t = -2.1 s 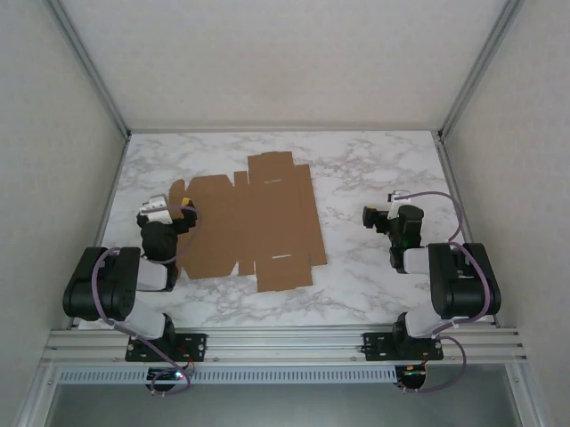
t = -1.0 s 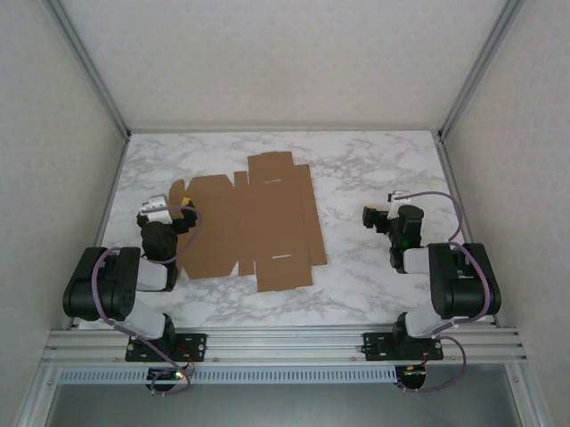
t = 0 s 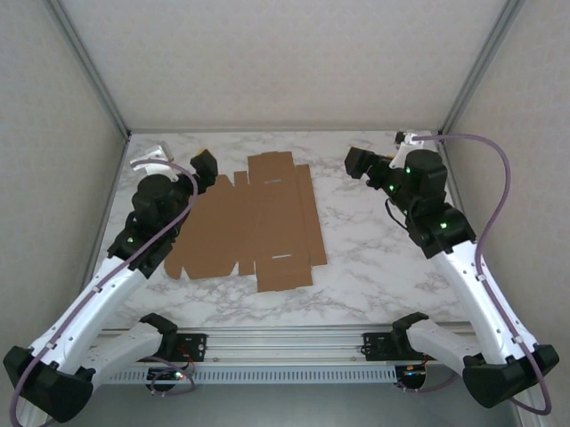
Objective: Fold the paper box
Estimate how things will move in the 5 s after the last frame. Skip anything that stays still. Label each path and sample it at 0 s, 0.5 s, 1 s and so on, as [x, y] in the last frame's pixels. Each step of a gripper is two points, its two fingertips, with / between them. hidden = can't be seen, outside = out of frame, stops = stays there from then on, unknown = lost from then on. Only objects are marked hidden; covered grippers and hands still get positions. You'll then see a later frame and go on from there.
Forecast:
brown cardboard box: [249, 223] [249, 223] [249, 223] [249, 223] [249, 223] [249, 223] [250, 222] [250, 219] [251, 219] [245, 217] [238, 214]
robot's left gripper: [171, 163]/[203, 150] [209, 203]/[238, 195] [216, 208]/[245, 204] [212, 206]/[241, 204] [224, 210]/[248, 205] [239, 220]/[241, 218] [238, 220]/[239, 219] [240, 218]/[240, 217] stops
robot's right gripper: [352, 151]/[384, 158] [318, 198]/[347, 204] [312, 197]/[332, 206] [305, 204]/[321, 211] [303, 209]/[315, 215] [304, 208]/[314, 216] [303, 205]/[314, 215] [297, 202]/[306, 215] [297, 202]/[306, 215] [289, 206]/[303, 218] [285, 195]/[295, 210]

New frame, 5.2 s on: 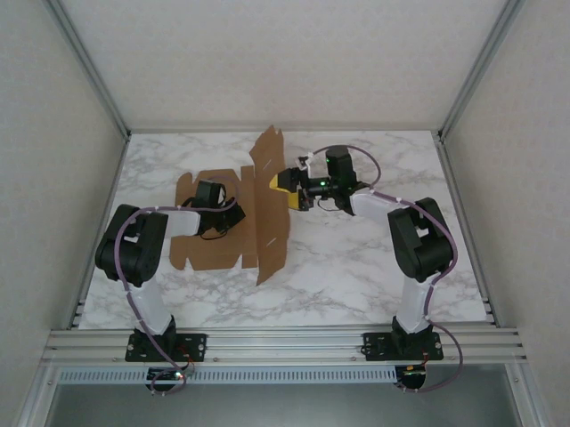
brown cardboard box: [235, 213] [236, 218] [242, 222] [239, 223] [245, 223] [242, 223] [240, 224] [251, 222] [260, 220] stops
robot's left gripper: [243, 216]/[243, 216] [264, 220]/[264, 220] [271, 225]/[271, 225] [265, 219]/[265, 219] [243, 208]/[243, 208] [237, 230]/[237, 230] stops
robot's right gripper: [271, 186]/[279, 200] [256, 182]/[263, 197] [259, 193]/[267, 208] [271, 193]/[282, 206] [282, 191]/[293, 203] [264, 196]/[275, 207] [248, 210]/[260, 221] [272, 194]/[284, 206] [295, 187]/[309, 198] [307, 190]/[313, 192] [309, 193]/[312, 192]

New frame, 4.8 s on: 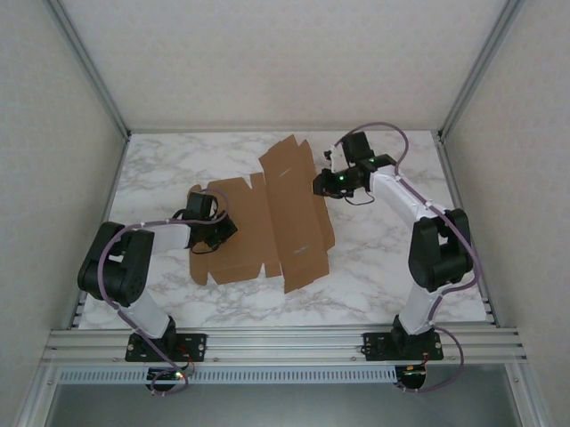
brown cardboard box: [264, 221] [263, 222] [263, 222] [253, 222] [264, 223] [268, 225] [265, 226] [259, 225] [244, 224] [235, 224] [235, 224]
robot's left gripper: [234, 230]/[234, 230] [234, 230]/[234, 230] [233, 230]/[233, 230] [233, 230]/[233, 230] [233, 230]/[233, 230] [233, 230]/[233, 230] [233, 230]/[233, 230] [232, 230]/[232, 230] [236, 230]/[236, 230] [229, 223]/[236, 215] [246, 200]/[251, 192]
robot's right gripper: [313, 192]/[317, 192] [309, 196]/[311, 195] [308, 196]/[310, 194] [289, 192]/[294, 189] [299, 188]/[321, 194] [339, 184]/[358, 194] [333, 208]/[341, 214] [311, 204]/[319, 213] [270, 200]/[280, 206] stops

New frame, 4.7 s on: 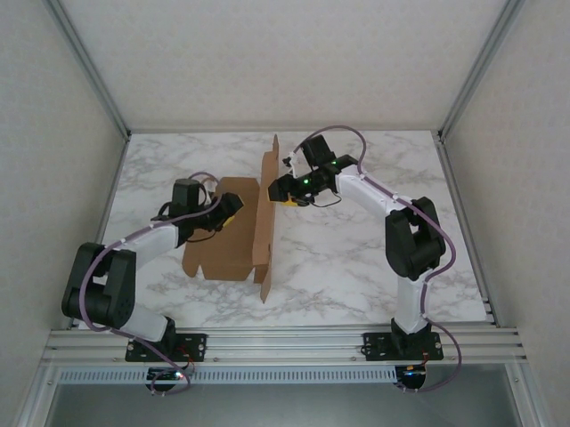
brown cardboard box: [235, 223] [235, 224] [234, 224] [236, 218] [242, 217] [249, 216] [255, 216] [260, 210] [265, 205] [263, 203] [260, 204]
robot's left gripper: [233, 215]/[242, 204] [254, 199]/[258, 192] [261, 202]/[263, 198] [265, 194]/[265, 193] [268, 188]/[268, 187] [276, 179]/[276, 177] [281, 179]/[281, 179] [274, 170]/[274, 170] [268, 162]/[268, 162] [265, 168]/[265, 168] [258, 170]/[258, 170]
robot's right gripper: [269, 200]/[282, 203] [267, 201]/[278, 203] [267, 203]/[277, 205] [267, 196]/[280, 198] [275, 167]/[293, 171] [265, 163]/[280, 168] [261, 167]/[276, 170] [281, 154]/[304, 153] [271, 230]/[271, 230] [263, 258]/[263, 258] [268, 253]/[268, 253]

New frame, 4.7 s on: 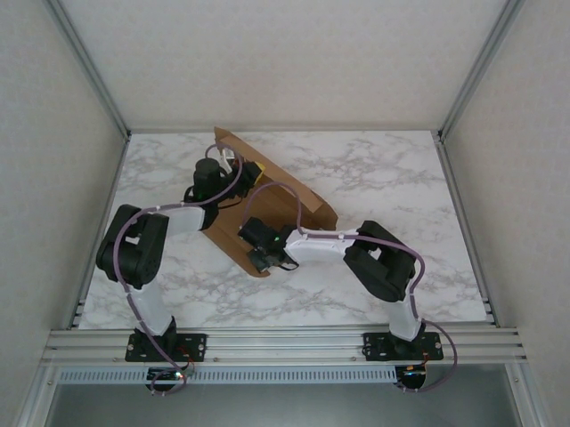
brown cardboard box: [261, 204] [259, 204] [258, 204] [258, 205] [257, 206] [255, 206] [253, 203] [252, 203] [250, 204] [245, 206] [236, 212]
robot's left gripper: [263, 168]/[263, 168] [258, 169]/[258, 169] [260, 169]/[260, 169] [258, 167]/[258, 166] [257, 169]/[257, 169] [249, 174]/[251, 163] [250, 169]/[253, 161] [247, 175]/[250, 165] [247, 163]/[248, 159] [237, 166]/[237, 165] [220, 172]/[220, 171]
robot's right gripper: [262, 255]/[262, 255] [281, 248]/[281, 248] [281, 225]/[298, 223] [294, 187]/[305, 204] [302, 184]/[305, 192] [303, 185]/[305, 188] [303, 183]/[304, 186] [301, 183]/[303, 186] [299, 184]/[300, 187] [290, 171]/[292, 175] [277, 170]/[289, 179]

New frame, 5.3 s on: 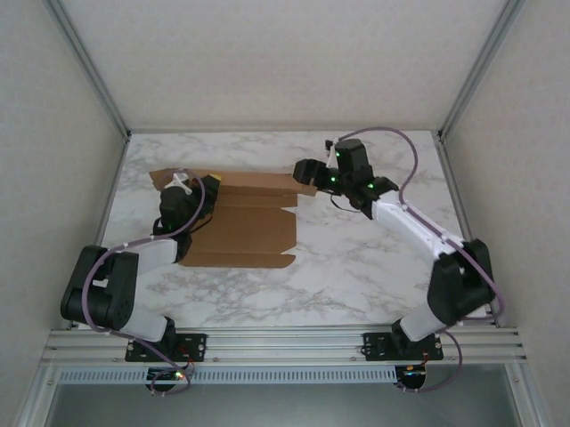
brown cardboard box: [234, 216] [234, 218] [234, 219] [237, 220] [238, 218] [238, 214] [239, 213] [240, 212] [240, 210] stops
robot's left gripper: [218, 178]/[218, 178] [217, 180]/[217, 180] [215, 185]/[215, 184] [219, 187]/[219, 186] [218, 186]/[218, 185] [221, 178]/[221, 178] [222, 177]/[223, 176] [224, 175]/[224, 175] [225, 173]/[225, 173] [225, 173]/[225, 172] [226, 167]/[226, 167]
robot's right gripper: [296, 171]/[314, 177] [278, 237]/[278, 237] [270, 250]/[270, 250] [276, 245]/[276, 245] [276, 243]/[285, 241] [299, 163]/[317, 165] [287, 169]/[304, 174] [279, 172]/[294, 180] [277, 166]/[282, 171] [293, 171]/[303, 176] [310, 189]/[313, 190]

